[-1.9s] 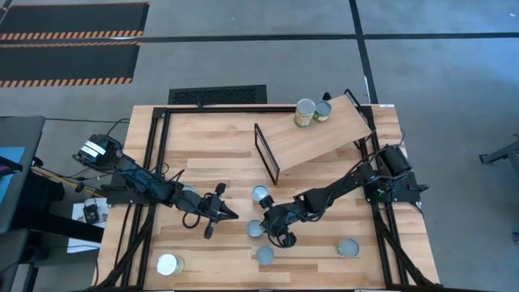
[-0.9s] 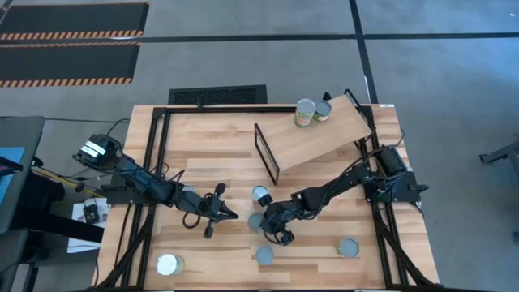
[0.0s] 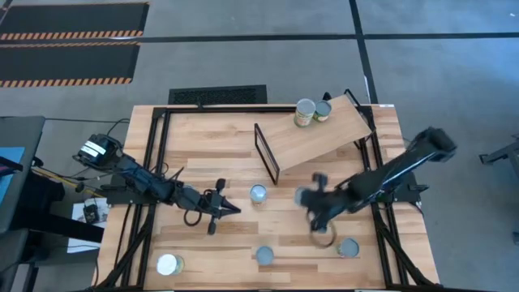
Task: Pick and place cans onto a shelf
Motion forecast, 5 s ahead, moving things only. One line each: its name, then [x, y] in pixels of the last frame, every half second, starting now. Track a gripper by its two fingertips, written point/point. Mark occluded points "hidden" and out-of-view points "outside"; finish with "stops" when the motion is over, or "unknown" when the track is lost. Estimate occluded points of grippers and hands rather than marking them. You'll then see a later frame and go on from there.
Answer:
short can with teal label: [302, 196] hidden hidden hidden hidden hidden hidden [340, 107] stops
can with green and red label: [258, 194] [258, 194] [258, 194] [258, 194] [258, 194] [258, 194] [258, 194] [258, 194] [258, 194] [256, 192] [244, 179]
robot's left gripper: [241, 211]/[241, 211] [245, 198]/[245, 198] [241, 170]/[241, 171] [240, 166]/[240, 166] [239, 167]/[239, 167] [239, 169]/[239, 169] [242, 180]/[242, 180] [250, 188]/[250, 192] [258, 195]/[256, 202] [256, 198]/[256, 200] [244, 186]/[244, 186]
robot's right gripper: [302, 205]/[302, 204] [337, 131]/[338, 131] [335, 108]/[335, 108] [331, 108]/[333, 108] [336, 106]/[340, 102] [326, 125]/[326, 125] [313, 163]/[313, 163] [315, 175]/[315, 175] stops

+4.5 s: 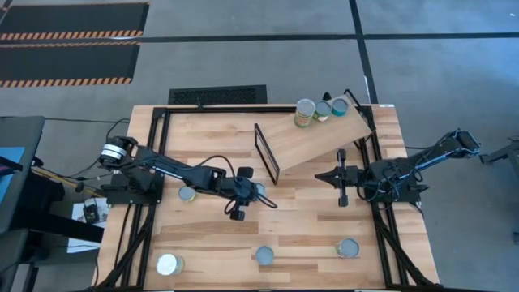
can with green and red label: [256, 192] [244, 179] [237, 164] [235, 154] [234, 152] hidden hidden [261, 150] [279, 128] stops
robot's left gripper: [256, 198]/[256, 200] [244, 186]/[244, 186] [239, 155]/[240, 156] [234, 147]/[236, 153] [238, 153]/[240, 160] [238, 153]/[239, 157] [237, 180]/[237, 180] [257, 150]/[257, 150] [280, 130]/[280, 130] [282, 126]/[282, 126] [282, 126]/[283, 128]
robot's right gripper: [315, 177]/[315, 176] [315, 177]/[315, 176] [315, 174]/[315, 173] [310, 181]/[310, 180] [307, 187]/[307, 186] [306, 185]/[306, 184] stops

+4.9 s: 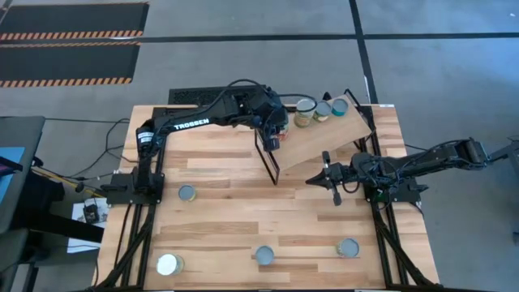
robot's left gripper: [282, 127]/[282, 128] [286, 128]/[286, 128] [268, 129]/[268, 129] [273, 128]/[273, 128] [276, 125]/[276, 125] [277, 129]/[277, 129] [287, 135]/[287, 135] [284, 149]/[284, 149] [258, 159]/[258, 159] [231, 176]/[231, 176] [214, 187]/[215, 188]

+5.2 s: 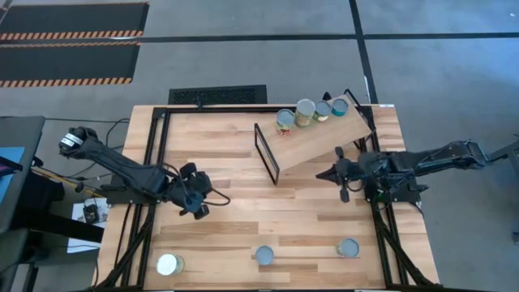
robot's left gripper: [212, 190]/[212, 190] [218, 201]/[218, 201] [195, 194]/[196, 196] [190, 191]/[193, 196] [190, 197]/[190, 197] [202, 193]/[202, 195] [203, 175]/[205, 189] [208, 176]/[207, 191] [221, 193]/[220, 199] [236, 209]/[236, 214] [241, 206]/[240, 214]
robot's right gripper: [316, 177]/[316, 177] [315, 193]/[315, 193] stops

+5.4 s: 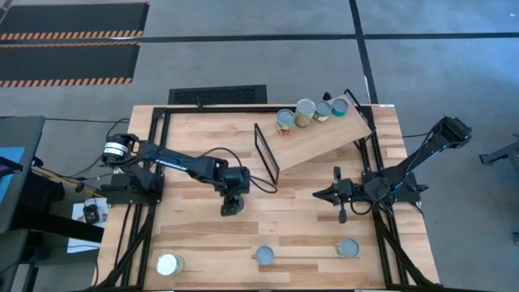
short can with yellow label: [236, 204] [236, 203] [236, 203] [237, 203] [243, 207] [249, 210] [254, 211] [257, 211] [261, 210] [286, 213] [320, 187]
robot's left gripper: [240, 195]/[239, 206] [230, 193]/[229, 198] [220, 195]/[220, 195] [231, 199]/[231, 199] [244, 207]/[244, 207] [244, 200]/[244, 200] [244, 192]/[244, 192] [243, 192]/[243, 192] [243, 192]/[243, 192] [243, 192]/[243, 192] [245, 188]/[245, 188]
robot's right gripper: [313, 195]/[313, 195] [313, 195]/[313, 195] [313, 195]/[313, 195] [312, 191]/[312, 191] [297, 205]/[297, 204] [269, 221]/[269, 216] [255, 224]/[255, 214] [254, 220]/[254, 213] [260, 220]/[260, 218] [284, 223]/[284, 223] [314, 195]/[314, 195]

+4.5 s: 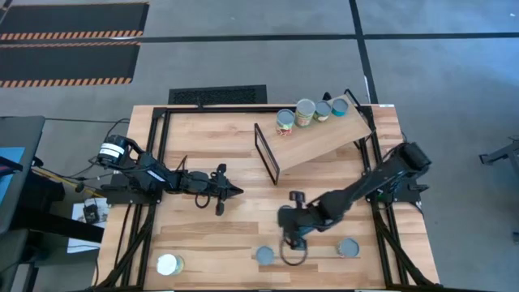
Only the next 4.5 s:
short can with yellow label: [286, 213] [320, 187] hidden hidden hidden hidden [346, 123] stops
robot's left gripper: [243, 192]/[243, 192] [245, 188]/[245, 188] [245, 181]/[245, 181] [245, 182]/[245, 182] [245, 182]/[245, 182] [245, 183]/[245, 183] [243, 184]/[243, 184] [248, 209]/[248, 209] [248, 243]/[247, 244] [230, 250]/[226, 257]
robot's right gripper: [284, 223]/[284, 223] [314, 195]/[314, 195] [338, 142]/[338, 142] [339, 126]/[339, 126] [337, 124]/[339, 123] [336, 126]/[339, 123] [313, 152]/[313, 151] [304, 184]/[304, 184] [305, 188]/[305, 188] [303, 195]/[303, 195]

